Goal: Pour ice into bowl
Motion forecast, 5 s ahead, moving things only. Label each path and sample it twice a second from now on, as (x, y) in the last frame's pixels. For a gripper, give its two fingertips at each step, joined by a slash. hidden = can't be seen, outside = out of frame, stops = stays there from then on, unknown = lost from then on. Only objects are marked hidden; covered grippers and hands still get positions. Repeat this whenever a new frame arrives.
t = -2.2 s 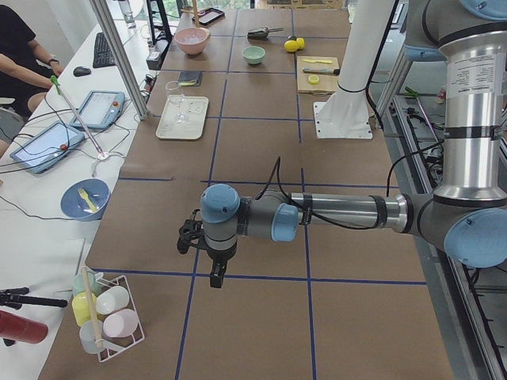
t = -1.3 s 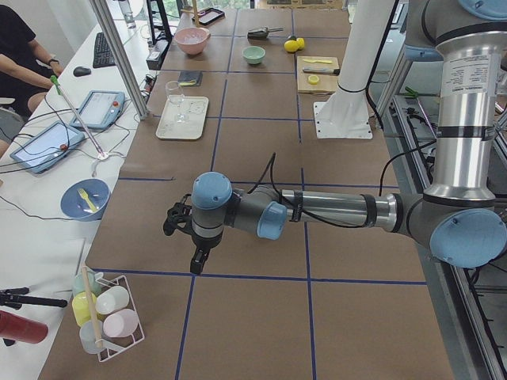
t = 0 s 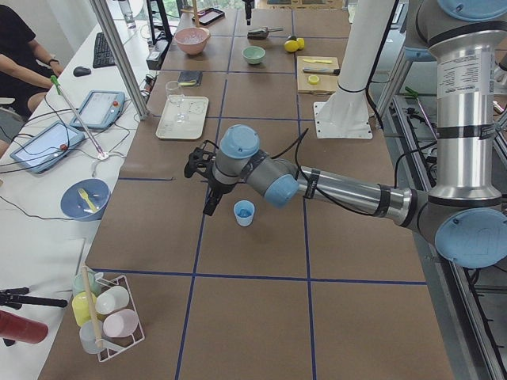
green bowl: (253, 55) (253, 55) (254, 55) (256, 55) (257, 55) (255, 68) (253, 82) (249, 102) (246, 122) (243, 136) (244, 137)
robot's left gripper: (209, 211)/(220, 188) (233, 202)/(240, 180) (239, 198)/(245, 176) (240, 197)/(245, 176) (242, 198)/(247, 176) (245, 198)/(249, 178) (253, 202)/(256, 183) (259, 208)/(260, 188) (259, 211)/(260, 192) (259, 216)/(259, 196) (256, 218)/(257, 198)
robot's right gripper: (250, 27)/(249, 22) (252, 39)/(253, 33) (255, 51)/(257, 45) (257, 56)/(258, 53) (259, 54)/(259, 54) (254, 55)/(254, 55) (256, 78)/(256, 78) (258, 105)/(258, 104) (249, 124)/(249, 124) (249, 129)/(250, 126) (245, 130)/(252, 120)

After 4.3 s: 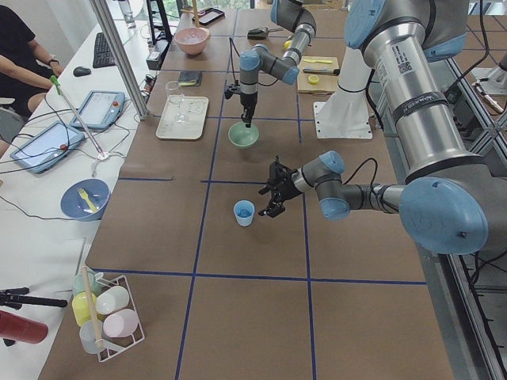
light blue cup: (244, 213) (244, 213) (244, 213) (244, 213) (244, 213) (244, 213) (243, 213) (239, 199) (236, 178) (235, 155) (234, 147)
robot's left gripper: (259, 214)/(260, 194) (257, 218)/(258, 199) (252, 218)/(252, 199) (247, 220)/(247, 201) (246, 222)/(245, 204) (246, 226)/(245, 208) (244, 223)/(244, 209) (238, 211)/(240, 198) (235, 188)/(238, 177) (233, 164)/(237, 154) (231, 152)/(237, 145)
robot's right gripper: (249, 127)/(249, 127) (246, 130)/(252, 122) (243, 123)/(251, 113) (242, 109)/(249, 98) (239, 104)/(246, 94) (237, 103)/(244, 92) (237, 102)/(243, 91) (239, 98)/(245, 87) (247, 81)/(250, 72) (251, 69)/(253, 60) (251, 62)/(251, 53)

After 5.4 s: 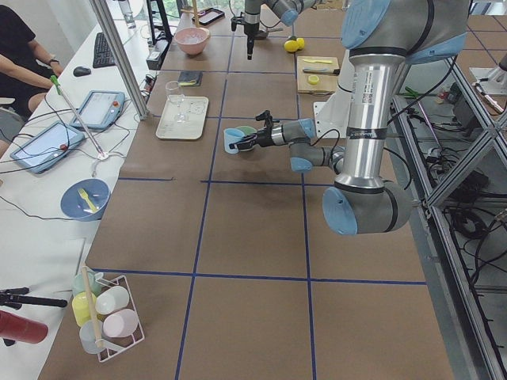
light blue cup: (233, 140) (232, 138) (230, 136) (230, 134) (232, 132) (233, 131) (234, 129) (234, 128) (233, 126) (233, 123) (234, 120)
robot's left gripper: (230, 147)/(236, 143) (229, 143)/(235, 142) (226, 136)/(232, 141) (227, 133)/(232, 142) (230, 130)/(234, 142) (231, 126)/(234, 139) (230, 123)/(233, 138) (230, 122)/(232, 137) (231, 120)/(232, 135) (231, 117)/(233, 132) (232, 117)/(234, 129)

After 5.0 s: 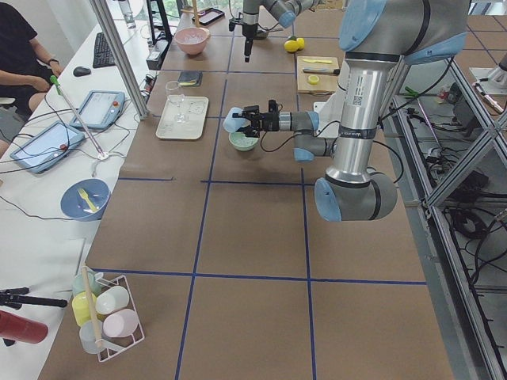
light blue cup: (234, 120) (236, 118) (238, 117) (240, 116) (239, 131) (238, 146) (236, 162) (233, 179) (233, 190) (233, 199) (234, 206)
robot's left gripper: (233, 117)/(234, 129) (234, 118)/(237, 126) (235, 120)/(239, 122) (236, 123)/(240, 119) (236, 128)/(240, 120) (236, 148)/(239, 139) (232, 174)/(236, 165) (229, 190)/(233, 179) (229, 200)/(233, 189) (232, 210)/(237, 198) (232, 216)/(237, 204)
robot's right gripper: (248, 63)/(250, 56) (247, 63)/(249, 56) (247, 63)/(249, 56) (247, 63)/(249, 56) (246, 64)/(248, 57) (247, 66)/(249, 58) (248, 77)/(251, 69) (248, 85)/(252, 77) (248, 90)/(252, 83) (248, 95)/(252, 88) (249, 98)/(253, 90)

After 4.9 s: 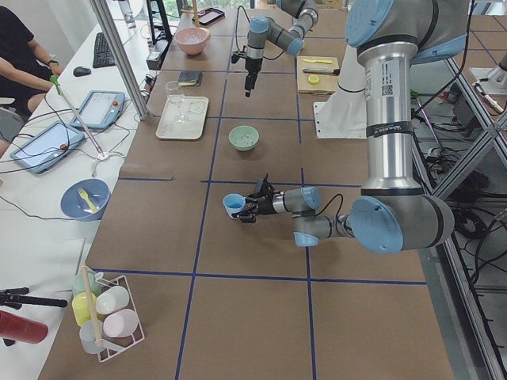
green bowl: (244, 139) (244, 139) (244, 139) (244, 139) (244, 139) (244, 139) (244, 139) (245, 129) (248, 112) (250, 96) (252, 78)
robot's left gripper: (233, 215)/(238, 203) (231, 218)/(238, 201) (231, 216)/(239, 199) (233, 209)/(240, 192) (223, 196)/(232, 179) (213, 193)/(224, 176) (203, 197)/(215, 179) (193, 201)/(206, 185) (187, 210)/(202, 194) (192, 226)/(208, 209) (185, 243)/(203, 224)
robot's right gripper: (248, 97)/(253, 90) (249, 98)/(253, 91) (250, 99)/(254, 91) (251, 100)/(255, 93) (251, 113)/(255, 105) (244, 128)/(249, 119) (245, 135)/(249, 127) (249, 133)/(250, 133) (249, 123)/(250, 122) (254, 86)/(254, 86) (253, 66)/(253, 66)

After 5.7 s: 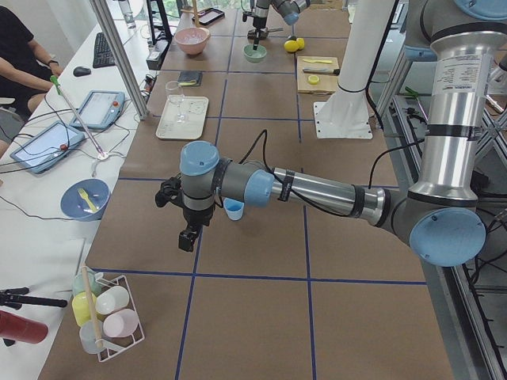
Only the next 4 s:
robot's left gripper: (190, 249)/(205, 226) (190, 249)/(205, 226) (190, 249)/(205, 226) (190, 250)/(206, 227) (190, 250)/(206, 227) (192, 257)/(206, 232) (197, 277)/(208, 248) (203, 282)/(212, 253) (208, 275)/(217, 248)
robot's right gripper: (256, 51)/(256, 51) (258, 46)/(258, 45) (257, 43)/(258, 39) (254, 31)/(254, 23) (252, 12)/(250, 6) (254, 2)/outside stops

